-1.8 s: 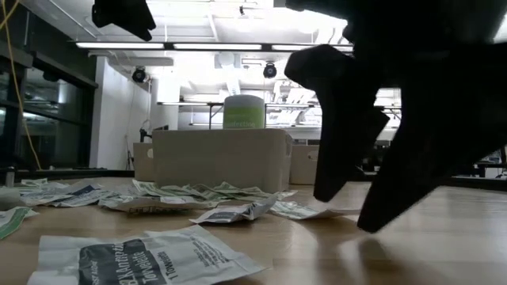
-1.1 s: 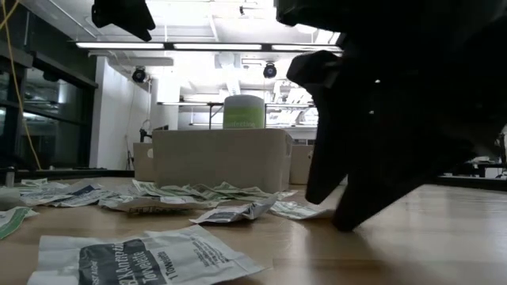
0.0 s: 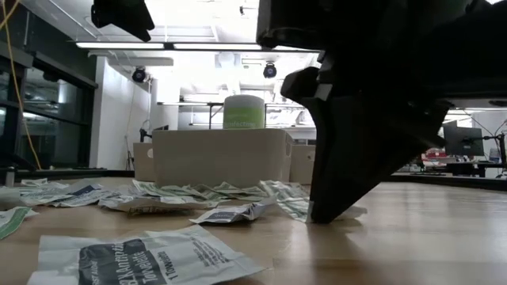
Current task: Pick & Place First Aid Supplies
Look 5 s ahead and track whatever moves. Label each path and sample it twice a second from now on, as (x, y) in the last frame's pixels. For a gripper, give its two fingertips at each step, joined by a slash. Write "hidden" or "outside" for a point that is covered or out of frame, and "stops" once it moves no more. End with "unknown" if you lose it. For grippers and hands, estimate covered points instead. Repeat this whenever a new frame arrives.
white and green wrapped packet: (311, 203) (274, 116) (237, 29) hidden hidden hidden hidden hidden hidden hidden (186, 113)
crumpled white and navy towelette packet: (233, 211) (223, 212) (213, 214) stops
robot's left gripper: (149, 41)/(153, 30) (150, 40)/(153, 30) (165, 24)/(167, 10) outside outside outside outside outside (207, 8)/(207, 8) (184, 67)/(184, 67) (183, 113)/(183, 113)
robot's right gripper: (319, 216)/(319, 216) (315, 82)/(315, 82) outside outside outside outside outside outside outside outside (271, 14)/(288, 19)

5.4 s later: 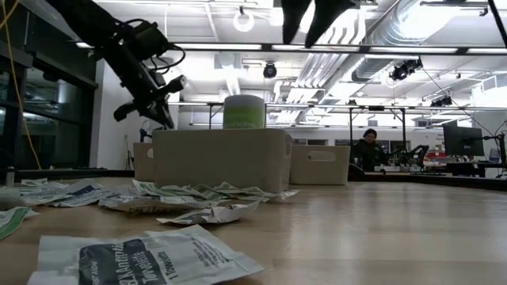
white and green bandage packet: (257, 192) (257, 192) (257, 192) (257, 192) (257, 192) (257, 192) (257, 192) (257, 192) (257, 192) (261, 190) (321, 174)
white and green bandage packet: (261, 197) (261, 197) (261, 197) (261, 197) (261, 197) (261, 197) (261, 197) (261, 197) (261, 197) (283, 200) (294, 201)
robot's left gripper: (174, 127)/(174, 127) (171, 136)/(171, 136) (167, 134)/(178, 129) (161, 115)/(171, 109) (164, 82)/(172, 72) (163, 60)/(169, 47) (157, 46)/(159, 31) (153, 42)/(154, 25) (149, 48)/(150, 33) (149, 49)/(150, 33) (155, 38)/(155, 21)
robot's right gripper: (293, 44)/(311, 46) (338, 58)/(356, 64) (376, 81)/(392, 91) (351, 82)/(366, 107) (326, 127)/(346, 155) (282, 168)/(307, 193) (281, 175)/(305, 197) (266, 181)/(291, 203) (286, 199)/(297, 206) (303, 200)/(303, 200) (359, 154)/(359, 154)

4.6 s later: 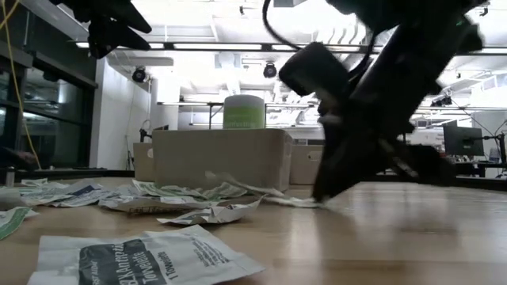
white and green bandage packet: (263, 190) (335, 170) (345, 111) (306, 34) hidden hidden hidden hidden (230, 28) (205, 91) (190, 118)
robot's left gripper: (149, 48)/(150, 32) (157, 34)/(158, 15) (176, 17)/outside (203, 20)/outside outside outside outside outside (214, 26)/(214, 26) (197, 93)/(197, 93) (172, 121)/(172, 121)
robot's right gripper: (317, 195)/(317, 195) (364, 145)/(364, 145) (374, 101)/(374, 101) (326, 11)/(326, 11) outside outside outside outside outside outside/(299, 8) (294, 7)/(304, 20)

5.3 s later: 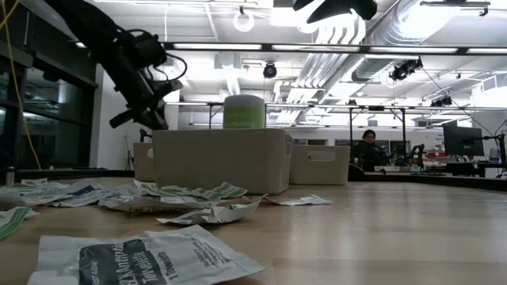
robot's left gripper: (169, 136)/(169, 136) (166, 145)/(169, 143) (162, 132)/(173, 128) (168, 112)/(179, 107) (187, 81)/(195, 71) (207, 65)/(208, 64) (263, 89)/(263, 88) (263, 126)/(263, 126) (258, 127)/(258, 127) (277, 143)/(277, 143) (264, 168)/(264, 168)
robot's right gripper: (296, 10)/(307, 22) (299, 16)/(311, 26) (309, 28)/(320, 39) (332, 81)/(345, 94) (349, 102)/(360, 117) (352, 99)/(360, 114) (356, 103)/(364, 116) (358, 104)/(366, 117) (357, 104)/(365, 117) (358, 106)/(367, 118) (360, 108)/(369, 119)

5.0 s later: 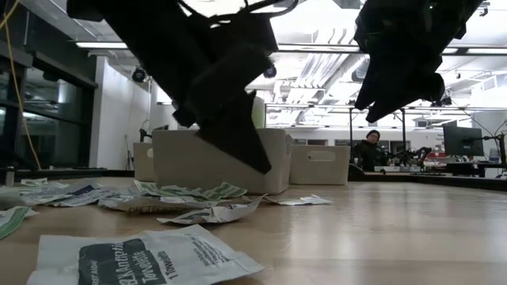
white and green bandage packet: (298, 200) (294, 194) (292, 193) (290, 193) (290, 193) (291, 194) (299, 198) (296, 105) hidden hidden hidden
robot's left gripper: (265, 168)/(265, 168) (256, 198)/(256, 198) (249, 203)/(249, 203) (247, 204)/(247, 204) (247, 205)/(247, 205) (247, 205)/(247, 205) (236, 139)/(237, 139) (204, 38)/(206, 35) outside outside outside
robot's right gripper: (360, 108)/(369, 119) (360, 108)/(369, 119) (360, 121)/(372, 139) (320, 166)/(337, 184) (301, 175)/(317, 193) (309, 185)/(309, 186) (323, 195)/(323, 196) (320, 100)/(320, 100) outside outside outside

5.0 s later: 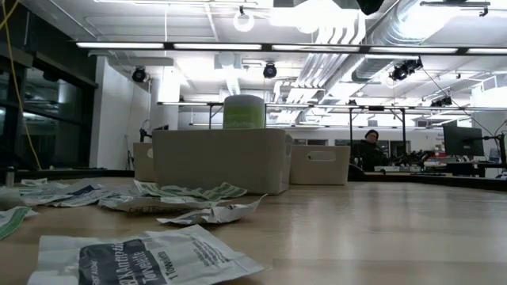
white and green bandage packet: hidden hidden hidden hidden (230, 54) (212, 76) (183, 114) hidden hidden hidden hidden
robot's left gripper: outside outside outside outside (236, 0)/(236, 0) (186, 81)/(186, 81) (177, 105)/(177, 105) (177, 132)/(177, 132) (175, 139)/(175, 139) (160, 146)/(170, 140) (172, 112)/(177, 108)
robot's right gripper: outside outside outside outside outside outside outside outside outside outside outside/(349, 5)

